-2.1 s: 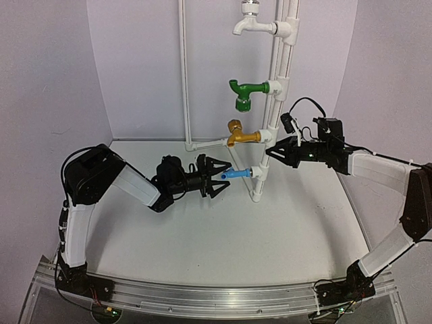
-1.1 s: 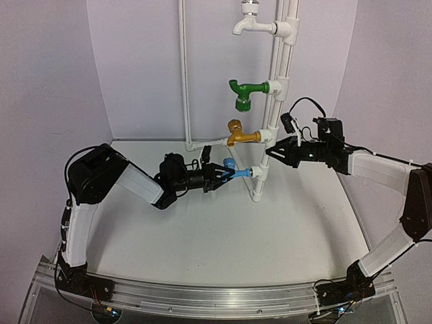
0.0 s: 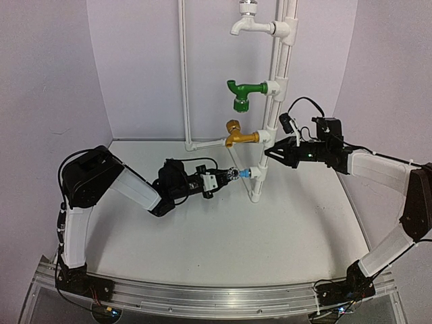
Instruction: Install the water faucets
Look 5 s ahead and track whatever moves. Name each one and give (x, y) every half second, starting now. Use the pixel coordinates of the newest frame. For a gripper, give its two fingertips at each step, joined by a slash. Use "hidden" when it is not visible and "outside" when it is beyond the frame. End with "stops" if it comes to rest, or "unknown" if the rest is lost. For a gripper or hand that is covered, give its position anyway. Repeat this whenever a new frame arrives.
left gripper: (232, 171)/(234, 178) (226, 177)/(228, 196) (206, 180)/(213, 206) (189, 139)/(204, 158) (212, 152)/(217, 173) (230, 163)/(227, 183) (235, 170)/(232, 182) (234, 177)/(235, 179) (231, 175)/(234, 180) (227, 168)/(230, 179) (212, 165)/(220, 182)
right gripper: (264, 152)/(267, 148) (265, 152)/(267, 148) (265, 152)/(267, 148) (264, 152)/(267, 148) (264, 151)/(267, 148) (264, 151)/(267, 148) (264, 151)/(267, 148) (264, 151)/(267, 148) (265, 152)/(268, 148) (265, 153)/(270, 148) (268, 151)/(274, 143)

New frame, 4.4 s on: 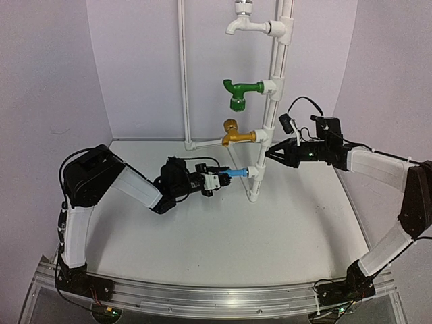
left gripper: (230, 168)/(232, 178) (215, 165)/(222, 182) (200, 162)/(212, 185) (189, 152)/(205, 170) (196, 166)/(199, 169) (199, 161)/(196, 167) (197, 157)/(190, 172) (201, 156)/(199, 176) (211, 155)/(211, 175) (225, 160)/(223, 176) (231, 166)/(230, 169)
right gripper: (265, 154)/(269, 148) (267, 152)/(273, 144) (270, 149)/(278, 139) (276, 133)/(286, 121) (278, 110)/(290, 100) (269, 121)/(281, 111) (260, 117)/(274, 107) (259, 111)/(265, 106) stops

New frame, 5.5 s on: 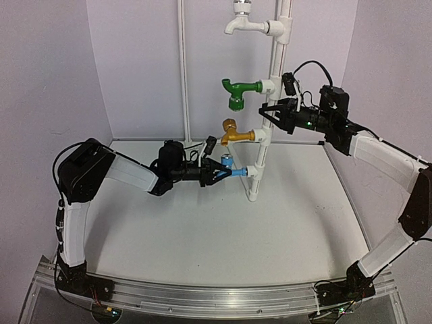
blue faucet: (230, 168) (234, 174) (239, 183) (240, 187) (240, 189) (240, 190) stops
white pipe frame with faucets: (250, 91) (252, 93) (256, 96) (258, 98) stops
left gripper: (229, 169)/(232, 172) (232, 171)/(235, 178) (239, 177)/(241, 187) (236, 181)/(238, 191) (225, 183)/(229, 190) (215, 185)/(219, 189) (223, 187)/(224, 200) (233, 187)/(230, 207) (241, 183)/(237, 200) (242, 188)/(238, 199) (239, 193)/(240, 198)
right gripper: (259, 110)/(263, 105) (262, 112)/(265, 107) (268, 117)/(271, 111) (271, 121)/(274, 114) (272, 122)/(274, 115) stops

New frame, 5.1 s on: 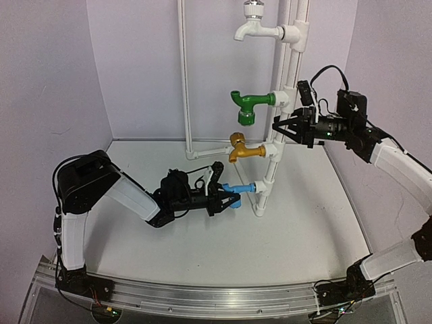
blue faucet: (238, 193) (241, 191) (239, 190) (238, 189) (238, 188) (238, 188) (238, 187) (238, 183) stops
left gripper: (238, 194)/(240, 197) (237, 186)/(240, 196) (237, 183)/(236, 198) (225, 188)/(224, 210) (196, 173)/(204, 195) (178, 144)/(192, 156) (209, 177)/(203, 190) (220, 177)/(216, 190) (231, 175)/(227, 188) (236, 178)/(234, 185) (239, 181)/(241, 183)

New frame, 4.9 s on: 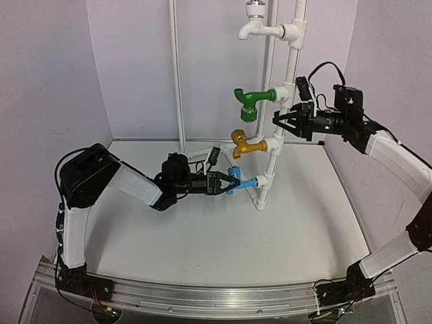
left gripper: (239, 181)/(240, 183) (237, 179)/(242, 186) (239, 180)/(242, 190) (234, 191)/(233, 208) (215, 185)/(222, 206) (203, 157)/(222, 175) (218, 162)/(234, 179) (227, 167)/(242, 183) (227, 173)/(242, 189) (228, 179)/(243, 195) (229, 185)/(243, 198)

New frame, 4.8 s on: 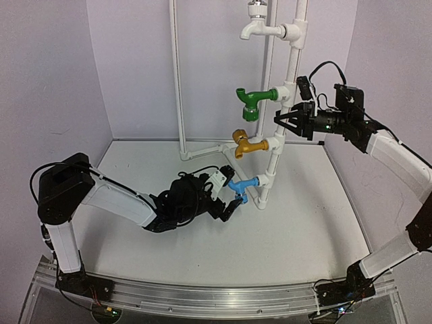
blue faucet: (242, 188) (242, 187) (242, 186) (241, 183) (241, 180) stops
left gripper: (228, 183)/(243, 198) (230, 187)/(243, 198) (228, 187)/(240, 195) (224, 180)/(236, 188) (220, 170)/(231, 176) (222, 168)/(231, 175) (229, 173)/(234, 180) (230, 173)/(234, 181) (230, 167)/(236, 178) (223, 150)/(236, 167) (234, 166)/(241, 172)

